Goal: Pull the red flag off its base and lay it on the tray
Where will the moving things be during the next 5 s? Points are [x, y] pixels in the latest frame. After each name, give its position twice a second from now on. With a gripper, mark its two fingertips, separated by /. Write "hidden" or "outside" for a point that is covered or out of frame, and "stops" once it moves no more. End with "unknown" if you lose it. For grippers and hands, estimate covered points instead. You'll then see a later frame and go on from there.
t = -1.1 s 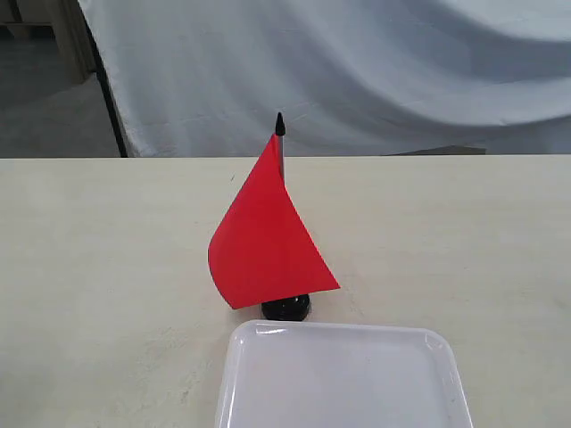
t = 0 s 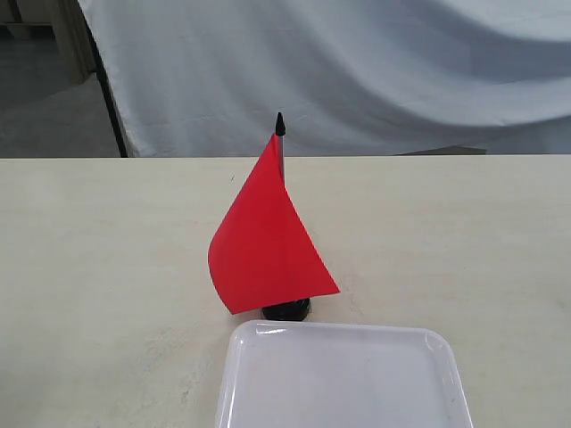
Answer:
red flag on a pole: [269, 235] [269, 235] [269, 235] [268, 233] [266, 231] [264, 229] [268, 213] [273, 193] [317, 196] [361, 290] [362, 378]
robot's right gripper: outside outside [537, 129]/[537, 129] [330, 281]/[330, 281] [303, 276]/[369, 239] [278, 254]/[339, 222] [241, 269]/[292, 222] [264, 248]/[266, 246] [345, 210]/[346, 208] [425, 341]/[425, 337] [407, 378]/[407, 374]

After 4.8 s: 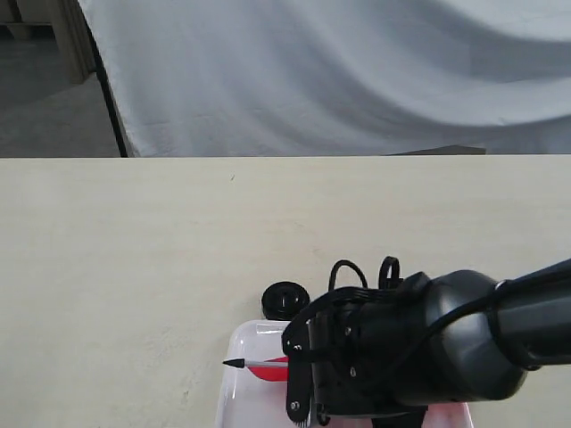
red flag on a pole: [359, 376] [368, 380] [377, 383] stops
robot's right gripper: [406, 372]/[406, 369] [408, 415]/[405, 351] [407, 416]/[406, 346] [312, 356]/[328, 287] [236, 295]/[236, 295] outside outside outside outside outside outside

